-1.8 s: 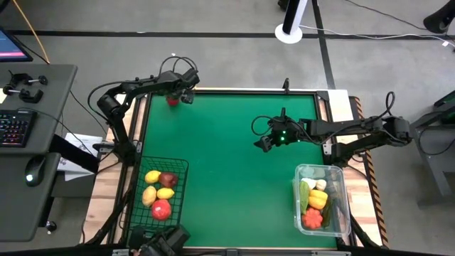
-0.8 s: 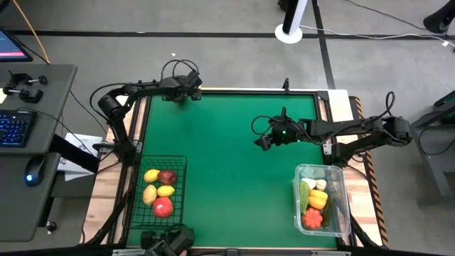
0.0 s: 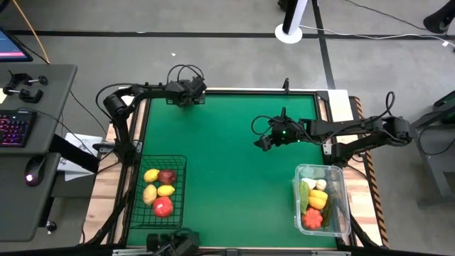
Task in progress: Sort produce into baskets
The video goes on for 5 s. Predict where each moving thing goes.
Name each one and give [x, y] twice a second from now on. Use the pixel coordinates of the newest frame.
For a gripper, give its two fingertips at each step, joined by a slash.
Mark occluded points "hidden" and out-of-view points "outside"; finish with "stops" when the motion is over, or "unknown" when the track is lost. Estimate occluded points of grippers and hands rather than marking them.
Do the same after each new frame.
dark red round fruit: hidden [199, 129] [161, 171] [151, 201] [151, 205] [150, 209] stops
robot's left gripper: [182, 99]/[192, 98] [195, 120]/[204, 129] [156, 166]/[167, 176] [169, 153]/[176, 170] [208, 138]/[208, 156] [198, 123]/[201, 134] [183, 131]/[184, 140] [181, 137]/[179, 150] [182, 138]/[179, 150] [183, 145]/[180, 158] [182, 154]/[175, 168]
robot's right gripper: [254, 143]/[264, 139] [255, 144]/[264, 138] [254, 143]/[263, 137] [242, 146]/[247, 144] [254, 148]/[257, 139] [277, 136]/[278, 127] [283, 129]/[279, 121] [284, 128]/[279, 121] [287, 131]/[280, 124] stops

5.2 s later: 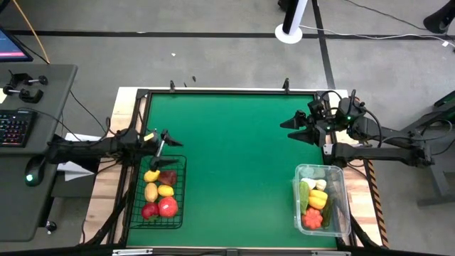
robot's left gripper: [183, 148]/[178, 162] [183, 142]/[180, 156] [183, 143]/[181, 157] [179, 137]/[174, 151] stops
robot's right gripper: [288, 134]/[280, 126] [288, 134]/[280, 126] [288, 135]/[280, 126] [296, 140]/[285, 128] [297, 146]/[284, 135] [298, 153]/[286, 140] [281, 159]/[276, 147] [280, 159]/[276, 148] [285, 160]/[280, 149] [291, 157]/[285, 146] [290, 157]/[284, 147]

